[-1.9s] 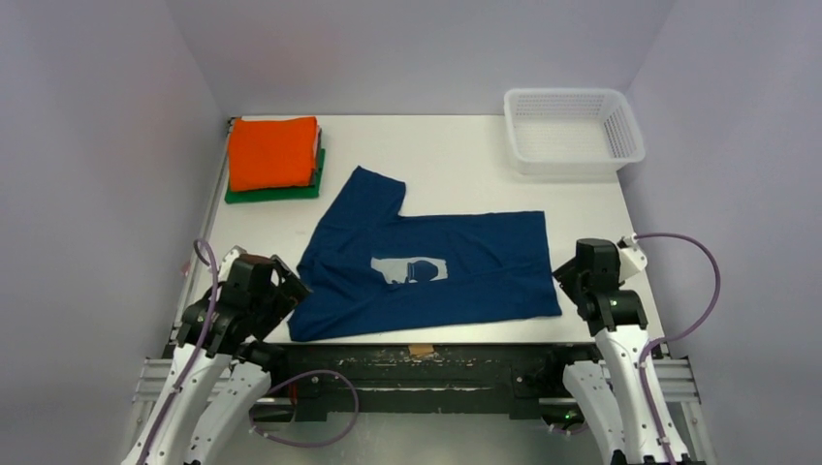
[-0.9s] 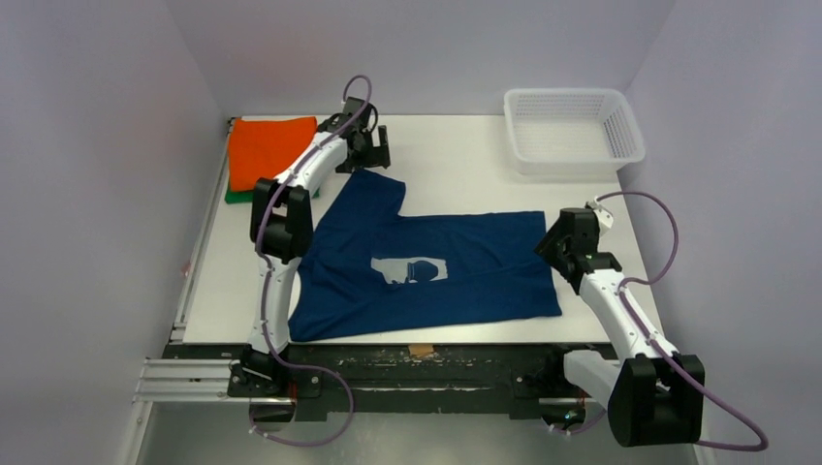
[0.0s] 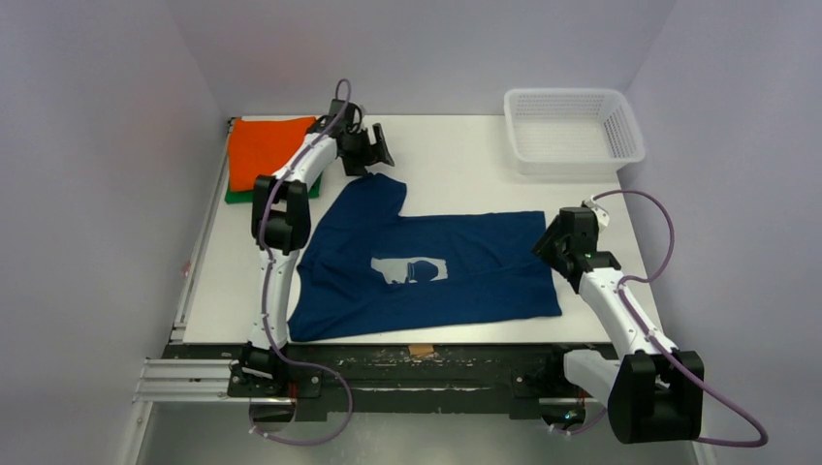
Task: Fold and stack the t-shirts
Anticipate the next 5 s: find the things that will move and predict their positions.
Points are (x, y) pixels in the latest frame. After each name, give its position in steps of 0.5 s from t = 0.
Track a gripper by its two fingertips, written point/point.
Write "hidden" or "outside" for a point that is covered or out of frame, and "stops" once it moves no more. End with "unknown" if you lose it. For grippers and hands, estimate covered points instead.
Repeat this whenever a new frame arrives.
navy blue t-shirt: (414, 267) (414, 268) (414, 268) (415, 267) (415, 268) (416, 269) (419, 272) (423, 280) (425, 284) stops
robot's left gripper: (370, 174)/(392, 165) (369, 183)/(372, 182) (368, 185)/(368, 185) (371, 176)/(371, 176) (368, 190)/(368, 190) (365, 190)/(365, 190) (357, 211)/(357, 211) (352, 250)/(352, 250) (343, 288)/(343, 288) (332, 317)/(359, 314) (333, 297)/(369, 291)
robot's right gripper: (537, 246)/(550, 256) (537, 246)/(549, 256) (541, 241)/(553, 249) (539, 214)/(550, 221) (535, 210)/(546, 217) (537, 211)/(542, 214) (541, 213)/(541, 213) (542, 211)/(542, 211) (544, 217)/(544, 217) (562, 241)/(573, 249) (513, 228)/(526, 234)

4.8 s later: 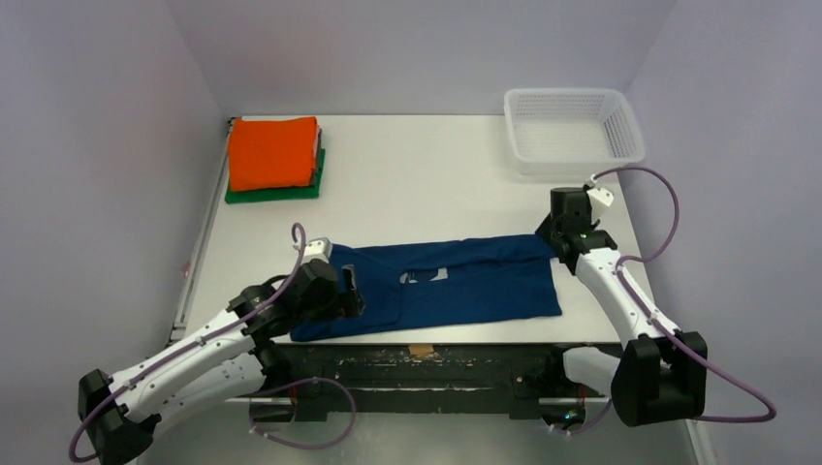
navy blue t-shirt: (423, 286) (423, 286) (443, 267) (448, 250) (448, 235) (441, 228) (416, 237) (411, 235) stops
robot's left gripper: (326, 308)/(362, 303) (344, 284)/(377, 272) (389, 229)/(416, 212) (419, 200)/(440, 177) (404, 174)/(419, 147) (405, 154)/(418, 128) (410, 143)/(421, 118) (414, 136)/(425, 112) (387, 138)/(413, 121) (366, 324)/(387, 322) (382, 336)/(388, 335)
robot's right gripper: (548, 229)/(560, 238) (471, 246)/(484, 249) (478, 252)/(492, 256) (466, 278)/(481, 282) (494, 261)/(511, 267) (479, 277)/(495, 281) (401, 326)/(416, 321) (406, 300)/(423, 294) (447, 297)/(466, 297) (452, 325)/(464, 325) (451, 329)/(456, 329)

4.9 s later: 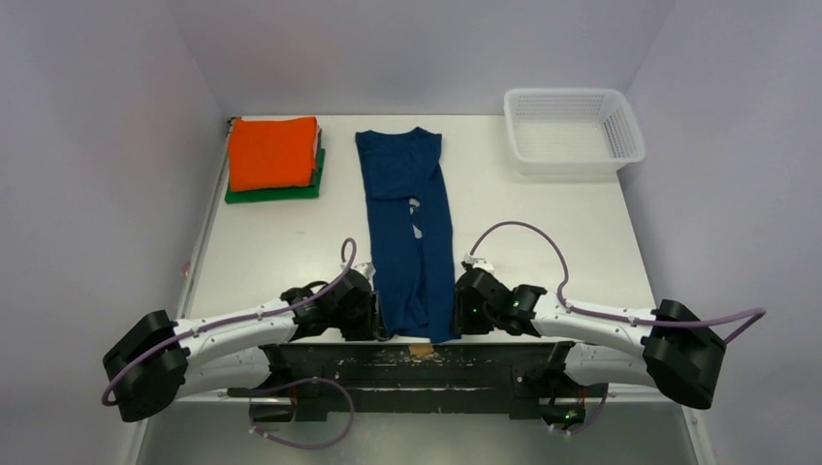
navy blue t-shirt: (408, 234) (410, 235) (408, 244) (407, 221) (406, 210) (406, 206) (407, 204) (407, 203) (407, 203) (406, 214) (403, 234)
robot's left gripper: (376, 337)/(387, 336) (383, 337)/(383, 337) (373, 343)/(373, 343) (378, 286)/(378, 286) (368, 231)/(368, 231) (369, 219)/(369, 219) (356, 210)/(385, 200) (351, 267)/(379, 258) (372, 270)/(382, 267) (380, 269)/(380, 269) (364, 319)/(364, 319)
robot's right gripper: (451, 329)/(458, 329) (456, 334)/(456, 334) (456, 342)/(456, 342) (445, 278)/(445, 278) (445, 225)/(445, 225) (443, 206)/(443, 206) (442, 192)/(451, 195) (457, 232)/(468, 235) (453, 256)/(461, 259) (448, 265)/(448, 265) (452, 318)/(452, 318)

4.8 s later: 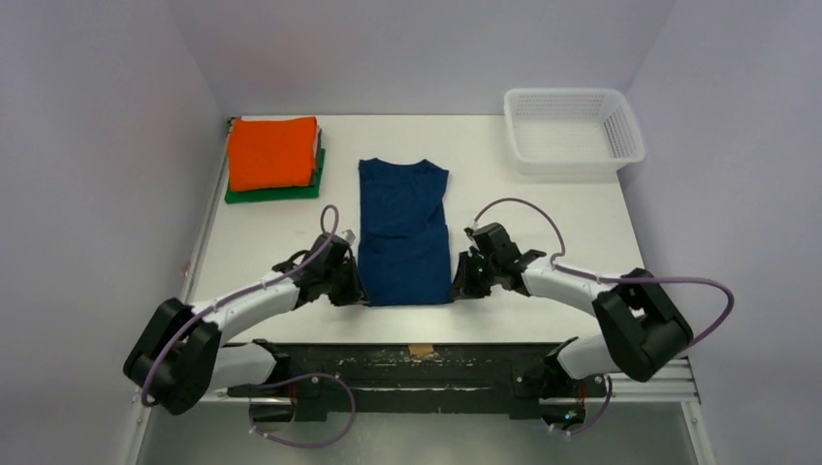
robot's left gripper: (367, 300)/(367, 300) (359, 321)/(359, 321) (355, 252)/(355, 252) (359, 212)/(359, 212) (366, 198)/(369, 196) (344, 195)/(371, 181) (371, 196)/(395, 183) (377, 196)/(399, 180) (345, 182)/(374, 169) (348, 228)/(376, 216) (382, 221)/(382, 221)
robot's right gripper: (449, 296)/(449, 296) (452, 314)/(452, 314) (453, 243)/(453, 243) (448, 205)/(448, 205) (447, 196)/(448, 196) (463, 173)/(472, 177) (421, 198)/(428, 201) (422, 198)/(429, 203) (465, 184)/(475, 187) (502, 231)/(514, 236) (505, 235)/(517, 240)

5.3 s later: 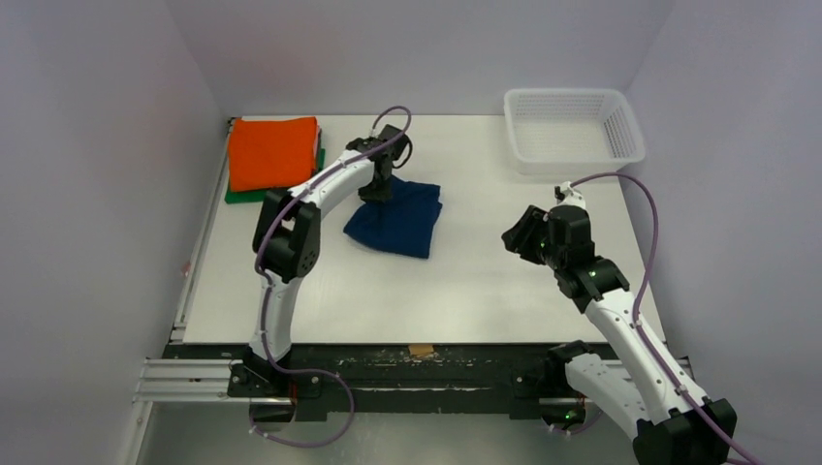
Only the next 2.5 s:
navy blue t-shirt: (394, 216) (343, 142) (302, 123) (284, 134) (276, 143) (274, 146)
robot's left gripper: (370, 201)/(370, 201) (329, 131)/(329, 131) (280, 100)/(281, 101) (262, 119)/(263, 119) (246, 131)/(246, 131) (219, 127)/(256, 119)

